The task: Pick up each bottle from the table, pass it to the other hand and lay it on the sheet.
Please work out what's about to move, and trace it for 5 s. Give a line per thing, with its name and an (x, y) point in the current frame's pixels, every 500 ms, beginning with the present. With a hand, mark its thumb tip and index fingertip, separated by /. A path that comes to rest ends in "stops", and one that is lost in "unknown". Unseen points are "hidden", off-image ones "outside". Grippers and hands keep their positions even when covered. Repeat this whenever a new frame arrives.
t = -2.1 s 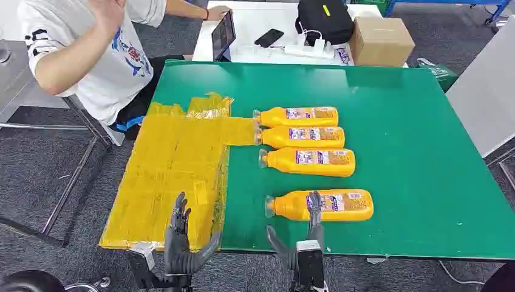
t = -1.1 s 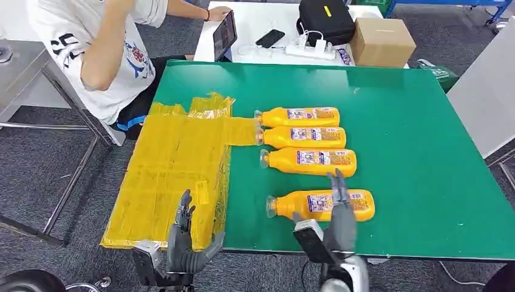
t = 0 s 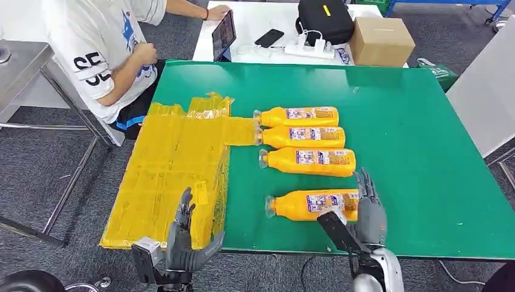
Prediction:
orange juice bottle: (321, 205) (321, 205) (321, 205) (319, 201) (310, 193) (301, 188) (303, 188) (310, 196) (300, 191) (286, 168) (310, 133)
left robot hand: (221, 232)/(189, 188) (220, 232)/(189, 188) (221, 233)/(192, 190) (226, 234)/(197, 190) (229, 233)/(201, 190) (232, 232)/(206, 190) (233, 231)/(208, 190) (235, 231)/(209, 191) (234, 231)/(208, 191) (230, 230)/(203, 192) (227, 227)/(199, 190)
right robot hand: (330, 213)/(357, 171) (334, 215)/(360, 182) (336, 216)/(364, 185) (332, 209)/(355, 177) (322, 203)/(341, 167) (320, 202)/(327, 162) (328, 202)/(327, 169) (337, 209)/(336, 176) (327, 205)/(329, 175) (313, 189)/(321, 159) (323, 171)/(352, 139)
human hand on the left: (150, 45)/(154, 52) (148, 43)/(153, 49) (148, 45)/(153, 51) (150, 38)/(155, 45) (169, 35)/(176, 37) (204, 51)/(215, 40) (198, 50)/(208, 41) (205, 53)/(216, 44) (206, 53)/(215, 44) (208, 52)/(220, 44) (208, 52)/(220, 44)
human hand on the right: (222, 15)/(230, 9) (221, 16)/(229, 9) (216, 29)/(226, 15) (215, 30)/(224, 20) (214, 34)/(222, 20) (216, 32)/(224, 20) (229, 16)/(240, 10) stops

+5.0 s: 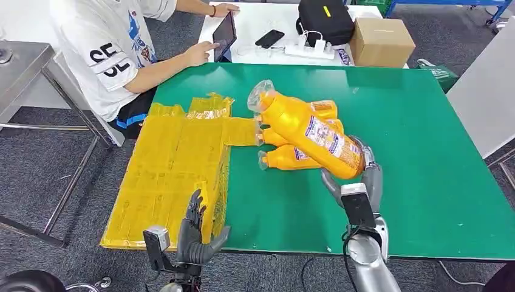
orange juice bottle: (310, 133) (303, 139) (228, 191) (220, 199) (212, 207) (206, 211) (204, 212) (200, 213) (198, 209) (177, 187) (143, 154)
orange juice bottle: (307, 155) (307, 155) (307, 155) (307, 155) (307, 155) (307, 155) (308, 156) (312, 160) (327, 212) stops
left robot hand: (227, 227)/(199, 190) (223, 223)/(200, 184) (229, 215)/(201, 177) (231, 217)/(205, 171) (232, 219)/(209, 166) (233, 223)/(209, 170) (231, 223)/(208, 175) (224, 222)/(205, 188) (222, 218)/(206, 187) (205, 195)/(179, 169) (171, 159)/(127, 147)
right robot hand: (323, 171)/(352, 139) (316, 179)/(345, 145) (257, 221)/(273, 181) (247, 229)/(261, 190) (236, 238)/(249, 199) (228, 243)/(237, 202) (224, 244)/(233, 202) (221, 245)/(231, 202) (220, 246)/(235, 192) (227, 241)/(229, 188) (255, 234)/(244, 173)
human hand on the left: (208, 52)/(220, 44) (208, 52)/(219, 45) (206, 55)/(215, 48) (207, 56)/(217, 50) (208, 56)/(219, 52) (206, 55)/(216, 51) (221, 77)/(229, 77) (267, 143)/(273, 157) (283, 184)/(285, 199) (254, 104)/(259, 106) (180, 41)/(187, 44)

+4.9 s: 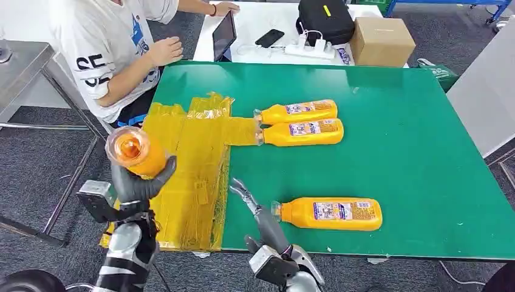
orange juice bottle: (141, 156) (150, 146) (155, 155) (162, 165) (167, 172) (167, 172) (167, 173) (167, 174) (167, 174) (171, 163) (183, 99)
left robot hand: (173, 157)/(121, 152) (163, 164)/(154, 131) (163, 170)/(165, 139) (168, 178)/(173, 148) (173, 186)/(180, 153) (173, 188)/(180, 145) (170, 184)/(174, 140) (158, 151)/(135, 113) (146, 118)/(96, 85) (169, 159)/(123, 124) (190, 186)/(150, 145)
right robot hand: (247, 238)/(232, 181) (289, 216)/(293, 143) (299, 210)/(304, 133) (292, 211)/(295, 136) (284, 211)/(285, 140) (281, 208)/(282, 142) (276, 208)/(276, 145) (270, 205)/(266, 150) (263, 203)/(255, 156) (288, 212)/(305, 161) (322, 223)/(333, 172)
human hand on the left: (175, 39)/(181, 43) (199, 52)/(209, 49) (205, 56)/(214, 52) (206, 56)/(215, 52) (206, 56)/(216, 52) (205, 56)/(214, 52) (201, 55)/(210, 53) (188, 57)/(197, 59) (175, 58)/(184, 65) (152, 124)/(145, 140) (164, 88)/(160, 97)

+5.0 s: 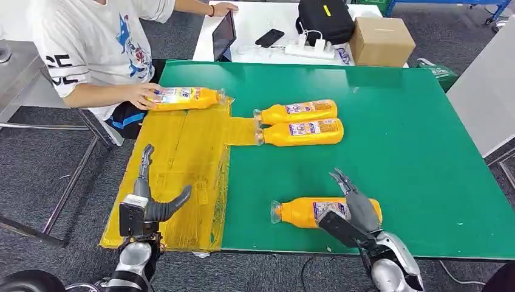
orange juice bottle: (328, 213) (328, 208) (329, 201) (336, 196) (337, 192) (323, 187) (297, 160) (332, 137) (321, 146) (257, 178) (226, 196)
left robot hand: (189, 186)/(150, 145) (193, 187)/(157, 146) (197, 187)/(163, 146) (203, 185)/(172, 144) (208, 184)/(176, 145) (210, 186)/(178, 148) (210, 191)/(177, 154) (211, 188)/(179, 150) (218, 196)/(193, 151) (233, 223)/(220, 163) (233, 229)/(213, 177)
right robot hand: (321, 223)/(332, 171) (328, 222)/(339, 173) (336, 220)/(344, 173) (363, 230)/(358, 186) (365, 226)/(360, 183) (350, 218)/(354, 181) (318, 194)/(329, 160) (328, 178)/(367, 147) (318, 187)/(356, 158) (262, 223)/(292, 189) (234, 240)/(258, 203)
human hand on the left: (163, 89)/(159, 98) (187, 70)/(190, 70) (211, 53)/(221, 45) (209, 55)/(218, 51) (206, 54)/(214, 52) (204, 56)/(211, 53) (210, 54)/(218, 49) (207, 53)/(216, 49) (125, 2)/(133, 0) stops

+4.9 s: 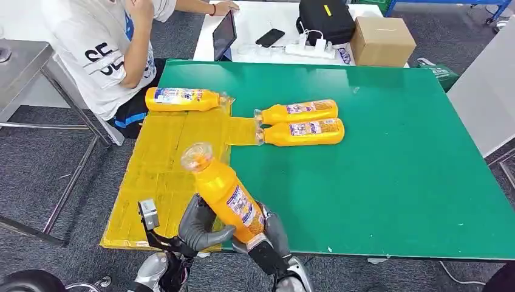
orange juice bottle: (226, 196) (223, 200) (210, 212) (204, 217) (201, 216) (181, 191) (151, 152) (133, 119) (144, 143) (153, 167) (160, 177)
orange juice bottle: (301, 133) (301, 133) (301, 133) (301, 133) (301, 133) (305, 151) (312, 181) (318, 206) stops
left robot hand: (233, 229)/(213, 177) (231, 230)/(214, 177) (228, 234)/(217, 177) (224, 234)/(215, 187) (220, 229)/(209, 193) (203, 200)/(181, 170) (176, 157)/(141, 131) (152, 129)/(112, 102) (155, 159)/(141, 125) (160, 182)/(161, 148) (165, 192)/(174, 160)
right robot hand: (234, 240)/(258, 202) (230, 242)/(252, 204) (224, 248)/(239, 211) (220, 250)/(233, 213) (219, 250)/(229, 211) (230, 238)/(237, 194) (250, 220)/(253, 167) (275, 204)/(275, 141) (303, 197)/(317, 125) (312, 195)/(328, 122) (307, 197)/(319, 126)
human hand on the left: (129, 2)/(135, 0) (128, 2)/(131, 0) (125, 2)/(129, 0) (127, 10)/(132, 9) (174, 44)/(179, 46) (222, 95)/(226, 106) (252, 150)/(251, 170) (280, 162)/(278, 183) (192, 70)/(196, 79) outside outside

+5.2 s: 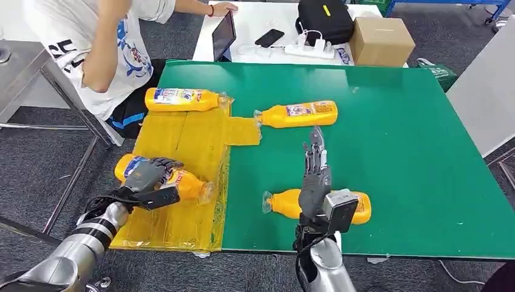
orange juice bottle: (163, 178) (163, 178) (164, 178) (164, 177) (171, 121) (178, 119) stops
orange juice bottle: (319, 205) (319, 205) (319, 205) (319, 205) (319, 205) (323, 204) (327, 199) (329, 197) (328, 191) (309, 179) (292, 170)
left robot hand: (167, 194)/(179, 163) (174, 198)/(179, 156) (162, 170)/(144, 131) (145, 135)/(100, 102) (154, 153)/(104, 124) (168, 174)/(125, 140) (175, 175)/(135, 141) (180, 176)/(142, 141) (187, 176)/(151, 140) (193, 177)/(158, 143) (196, 179)/(162, 145)
right robot hand: (305, 198)/(316, 127) (300, 198)/(312, 129) (280, 192)/(294, 134) (255, 185)/(271, 140) (279, 202)/(294, 156) (312, 216)/(319, 170) (327, 215)/(331, 168) (336, 214)/(335, 167) (338, 210)/(334, 168) (318, 200)/(318, 163) (299, 192)/(304, 159)
human hand on the left: outside (112, 22)/(129, 31) (123, 76)/(126, 90) (138, 144)/(122, 164) (145, 103)/(143, 112) (145, 79)/(149, 85) (137, 32)/(146, 39) (139, 34)/(148, 42) (143, 36)/(151, 43) (141, 35)/(149, 40) (138, 32)/(146, 36)

